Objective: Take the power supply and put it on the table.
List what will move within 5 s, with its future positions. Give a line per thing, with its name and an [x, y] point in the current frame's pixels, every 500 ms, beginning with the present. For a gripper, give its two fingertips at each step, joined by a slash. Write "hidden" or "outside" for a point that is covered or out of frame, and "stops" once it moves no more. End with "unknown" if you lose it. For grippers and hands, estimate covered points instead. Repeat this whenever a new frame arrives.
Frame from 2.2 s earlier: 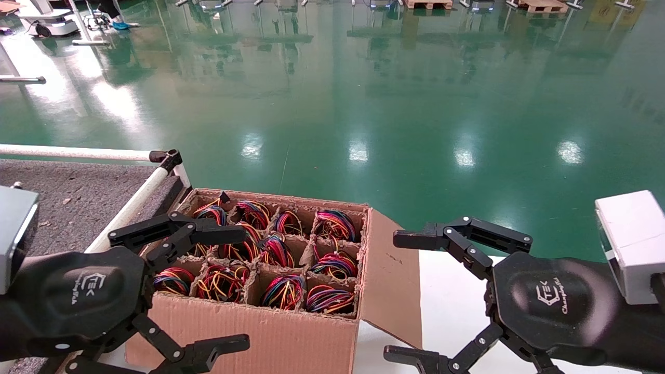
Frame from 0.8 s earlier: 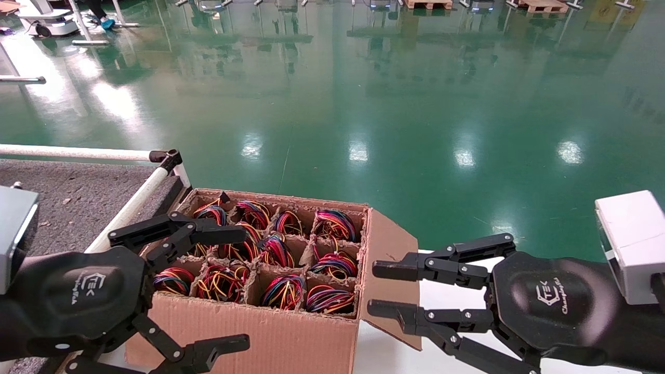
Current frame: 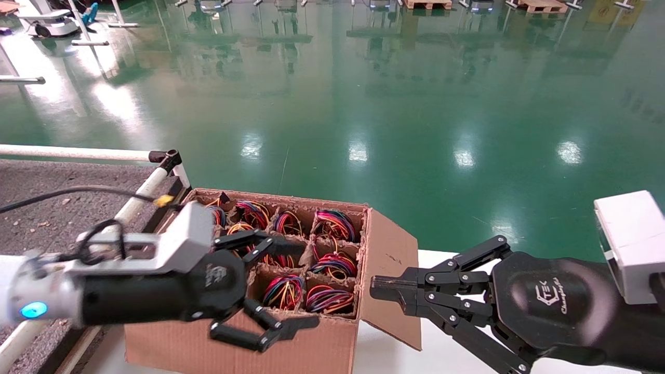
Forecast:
grey power supply with wires: [328, 332] [328, 332] [328, 332] [328, 332] [328, 331] [325, 314] [318, 251] [276, 148] [189, 102] [118, 128] [118, 152]
left gripper: [304, 248]/[318, 321] [335, 252]/[336, 322] [333, 253]/[338, 306] [330, 256]/[337, 292] [331, 270]/[324, 288] [326, 240]/[318, 249] [304, 150]/[300, 159] [256, 57]/[253, 65] [169, 24]/[166, 31] [97, 40]/[95, 46] [91, 67]/[89, 74]
right gripper: [371, 283]/[370, 292] [371, 283]/[370, 292] [377, 265]/[372, 314] [385, 248]/[375, 337] [393, 240]/[383, 351] stops

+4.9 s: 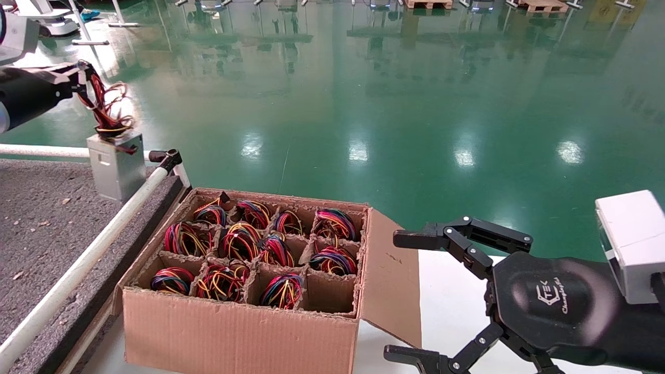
grey power supply with wires: [115, 152] [134, 153] [138, 160] [130, 163] stops
left gripper: [88, 65]/[86, 73] [110, 78]/[108, 86] [122, 87]/[120, 95] [111, 91]/[110, 101] [109, 95]/[113, 102] [93, 94]/[124, 102] [83, 92]/[130, 106] [69, 68]/[126, 81] [80, 49]/[137, 64] [108, 44]/[160, 66] [137, 38]/[183, 67]

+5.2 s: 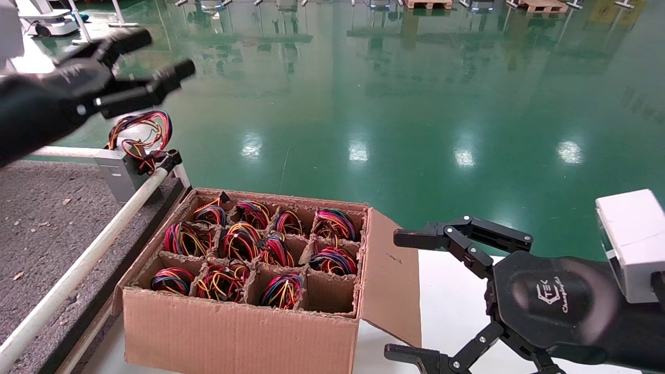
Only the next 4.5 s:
left gripper: [149, 36]/[192, 68] [215, 147]/[231, 222] [244, 236]/[245, 346] [246, 242]/[248, 353] [244, 233]/[248, 340] stops

